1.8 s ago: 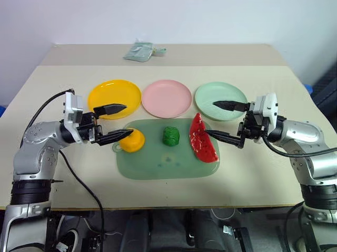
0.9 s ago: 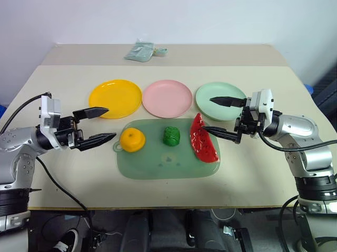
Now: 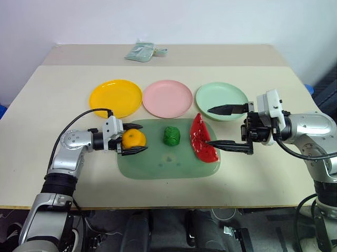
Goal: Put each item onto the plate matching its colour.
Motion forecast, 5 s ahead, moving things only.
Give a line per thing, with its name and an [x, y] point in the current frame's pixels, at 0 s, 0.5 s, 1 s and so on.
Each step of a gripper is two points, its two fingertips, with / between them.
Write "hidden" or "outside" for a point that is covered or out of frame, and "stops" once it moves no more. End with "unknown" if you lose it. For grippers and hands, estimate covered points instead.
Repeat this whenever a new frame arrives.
orange: [134, 139] [121, 106] [113, 94] [114, 96] [114, 98] [114, 99] [114, 99] [113, 99] [111, 99] stops
green toy cabbage: [171, 136] [171, 136] [171, 136] [171, 136] [171, 136] [171, 136] [171, 136] [169, 135] [167, 134] [166, 134] [172, 115]
left gripper: [143, 127]/[148, 148] [120, 96]/[134, 106] [109, 87]/[129, 91] [129, 97]/[141, 109] [148, 107]/[154, 128] [144, 116]/[147, 141] [126, 123]/[128, 149] [125, 123]/[128, 149] [124, 123]/[127, 149] [123, 122]/[127, 149] [125, 116]/[130, 142]
right gripper: [207, 111]/[205, 142] [205, 95]/[198, 122] [204, 87]/[194, 111] [203, 92]/[194, 116] [202, 96]/[193, 121] [185, 104]/[177, 130] [163, 118]/[158, 142] [162, 116]/[158, 139] [161, 113]/[158, 136] [156, 114]/[153, 134] [164, 99]/[160, 117]

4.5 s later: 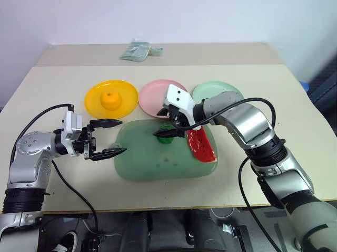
green toy cabbage: [166, 134] [172, 115] [177, 97] [196, 80] [211, 93] [216, 99] [213, 103] [209, 105] [209, 106] [209, 106] hidden
red watermelon slice: [200, 140] [200, 140] [200, 140] [200, 140] [200, 140] [200, 140] [200, 140] [199, 138] [194, 129] [189, 121] [178, 101]
left gripper: [123, 122]/[127, 149] [125, 116]/[130, 142] [126, 110]/[133, 135] [127, 100]/[137, 125] [133, 106]/[142, 130] [136, 112]/[142, 136] [136, 117]/[141, 142] [136, 117]/[141, 142] [136, 115]/[141, 140] [135, 112]/[142, 137] [129, 107]/[137, 131]
right gripper: [156, 114]/[153, 134] [164, 99]/[160, 117] [173, 85]/[167, 100] [195, 71]/[186, 83] [209, 69]/[195, 81] [215, 84]/[199, 97] [212, 108]/[196, 121] [204, 121]/[190, 132] [199, 118]/[187, 127] [193, 116]/[185, 122] [192, 99]/[185, 109]

